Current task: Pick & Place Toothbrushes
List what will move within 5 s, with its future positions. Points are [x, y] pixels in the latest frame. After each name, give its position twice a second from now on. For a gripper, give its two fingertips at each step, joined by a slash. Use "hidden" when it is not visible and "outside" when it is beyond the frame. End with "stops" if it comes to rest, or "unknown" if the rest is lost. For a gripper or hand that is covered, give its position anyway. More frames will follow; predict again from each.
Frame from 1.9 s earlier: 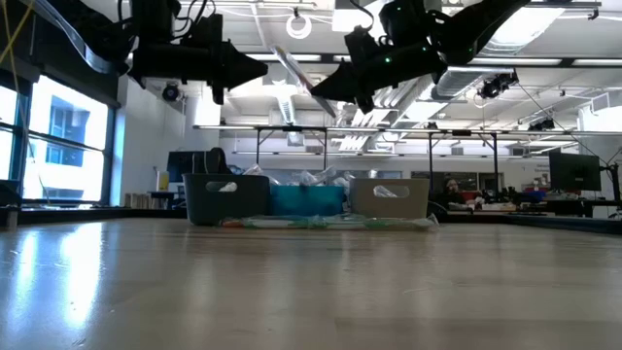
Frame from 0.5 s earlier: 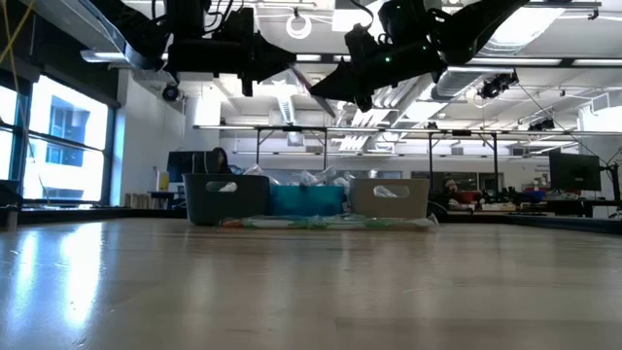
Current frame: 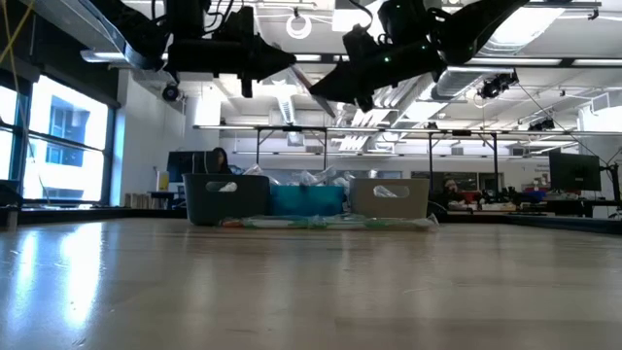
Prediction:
wrapped purple toothbrush: [304, 82] [290, 88] [246, 115] [239, 143] [237, 161] [236, 167] [238, 180] [239, 187] stops
robot's left gripper: [296, 60]/[297, 59] [284, 68]/[284, 67] [246, 101]/[246, 100] [241, 128]/[242, 128] [241, 152]/[242, 152] [236, 157]/[244, 152] [242, 140]/[254, 133] [240, 106]/[251, 101] [232, 88]/[242, 82] [228, 77]/[236, 73] [215, 63]/[215, 63]
robot's right gripper: [311, 91]/[313, 95] [343, 66]/[350, 84] [376, 76]/[387, 88] [375, 87]/[387, 96] [375, 87]/[387, 96] [375, 87]/[387, 96] [375, 87]/[387, 96] [375, 87]/[387, 95] [375, 87]/[387, 95] [373, 84]/[383, 94] [368, 90]/[371, 102]

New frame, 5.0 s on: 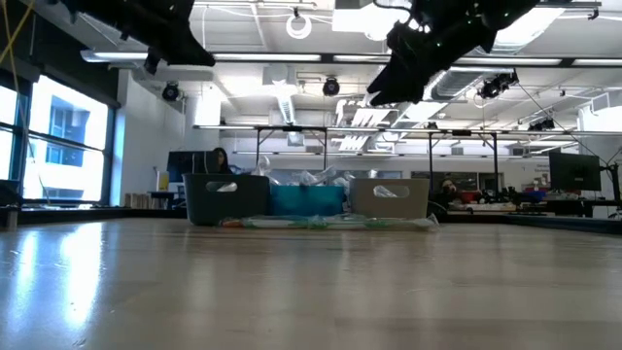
wrapped green toothbrush: [382, 224] [382, 224] [382, 224] [382, 224] [383, 224] [385, 224] [383, 214] [380, 164] [376, 115] [377, 100] [379, 107]
robot's right gripper: [368, 90]/[371, 102] [376, 128]/[373, 136] [389, 153]/[384, 158] [400, 201]/[392, 201] [396, 225]/[389, 221] [394, 225]/[391, 223] [394, 224]/[393, 224] [383, 161]/[383, 161] [387, 110]/[387, 110] [392, 101]/[392, 101] [388, 106]/[388, 106]

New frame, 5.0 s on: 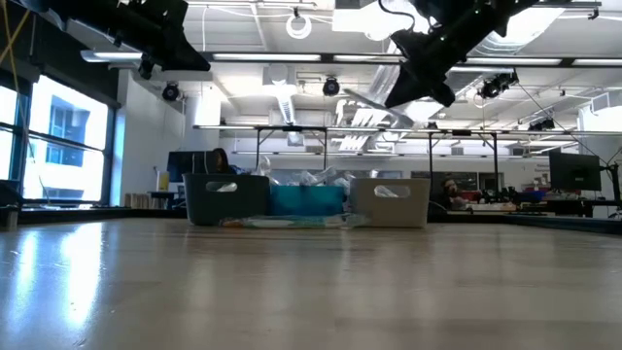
wrapped green toothbrush: [379, 107] [385, 139] [391, 171] [387, 181] stops
robot's left gripper: [210, 67]/[210, 67] [208, 72]/[208, 72] [205, 74]/[205, 74] [204, 75]/[204, 75] [203, 79]/[203, 79] [202, 81]/[202, 81] [206, 79]/[206, 79] [208, 78]/[208, 78] [225, 64]/[226, 64] [250, 104]/[250, 104] [269, 141]/[269, 141]
robot's right gripper: [388, 106]/[388, 106] [380, 143]/[381, 143] [395, 170]/[396, 170] [391, 176]/[394, 178] [378, 134]/[386, 141] [349, 81]/[350, 83] [350, 93]/[350, 93] [350, 92]/[350, 92] [371, 63]/[371, 63] [399, 42]/[399, 42] [403, 45]/[403, 46]

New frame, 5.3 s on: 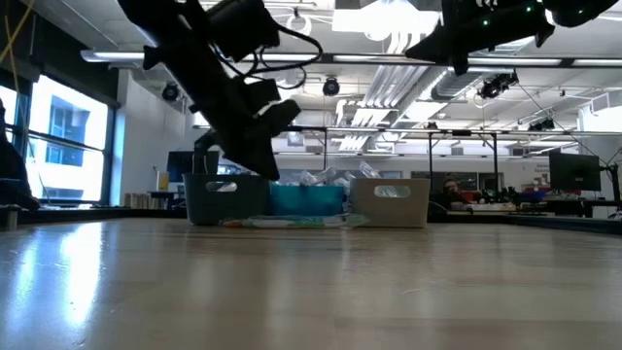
wrapped green and white toothbrush: [304, 222] [304, 222] [304, 222] [306, 222] [313, 224] [321, 225] stops
robot's left gripper: [276, 175]/[276, 175] [278, 188]/[278, 188] [301, 185]/[306, 184] [312, 201]/[312, 201] [303, 214]/[303, 214] [311, 229]/[311, 229] [320, 218]/[320, 218] [346, 191]/[346, 191] [306, 208]/[306, 208] [291, 225]/[291, 225] [265, 230]/[265, 230]

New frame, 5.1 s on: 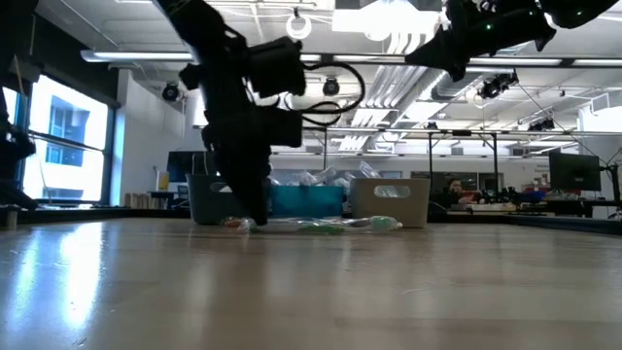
wrapped green and white toothbrush: [322, 226] [322, 226] [322, 226] [321, 225] [319, 215] [315, 170] [311, 125] [309, 98] [308, 75] [307, 53] [307, 48]
robot's left gripper: [260, 224]/[260, 224] [276, 215]/[276, 215] [294, 206]/[295, 205] [287, 232]/[289, 233] [286, 234]/[286, 234] [286, 197]/[286, 197] [292, 130]/[293, 129] [295, 104]/[295, 103] [303, 71]/[303, 70] [301, 57]/[302, 56] [303, 52]/[304, 51]
robot's right gripper: [405, 60]/[405, 60] [403, 60]/[404, 60] [404, 63]/[404, 63] [405, 68]/[405, 68] [405, 68]/[405, 69] [411, 56]/[411, 56] [429, 27]/[429, 27] [430, 28]/[430, 28] [425, 28]/[425, 28] [399, 46]/[399, 46] [380, 50]/[381, 57]

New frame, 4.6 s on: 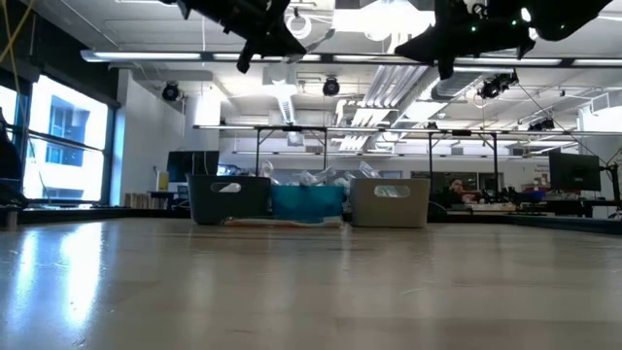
wrapped green and white toothbrush: [307, 49] [307, 48] [309, 47] [321, 50] [329, 51] [330, 49] [333, 50] [348, 67] [376, 105] [395, 138] [400, 158]
robot's left gripper: [302, 55]/[303, 54] [303, 52]/[304, 51] [304, 52]/[304, 51] [315, 58]/[316, 57] [323, 57]/[324, 56] [323, 58]/[324, 57] [314, 70]/[323, 59] [310, 77]/[323, 63] stops
robot's right gripper: [395, 50]/[395, 50] [378, 50]/[380, 58] [358, 40]/[359, 52] [338, 43]/[338, 57] [328, 35]/[327, 46] [328, 41]/[328, 42] [328, 42]/[328, 42] [340, 69]/[340, 69] [374, 103]/[374, 104] [394, 140]/[394, 141] [402, 154]/[404, 156]

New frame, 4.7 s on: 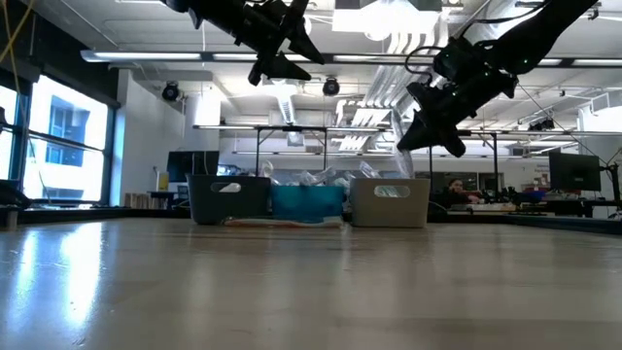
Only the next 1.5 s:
wrapped green and white toothbrush: [402, 151] [398, 163] [395, 176] [391, 189]
robot's left gripper: [310, 78]/[323, 63] [310, 78]/[323, 63] [307, 88]/[320, 72] [270, 131]/[280, 122]
robot's right gripper: [398, 148]/[399, 149] [400, 152]/[406, 159] [395, 102]/[400, 114] [398, 48]/[399, 59]

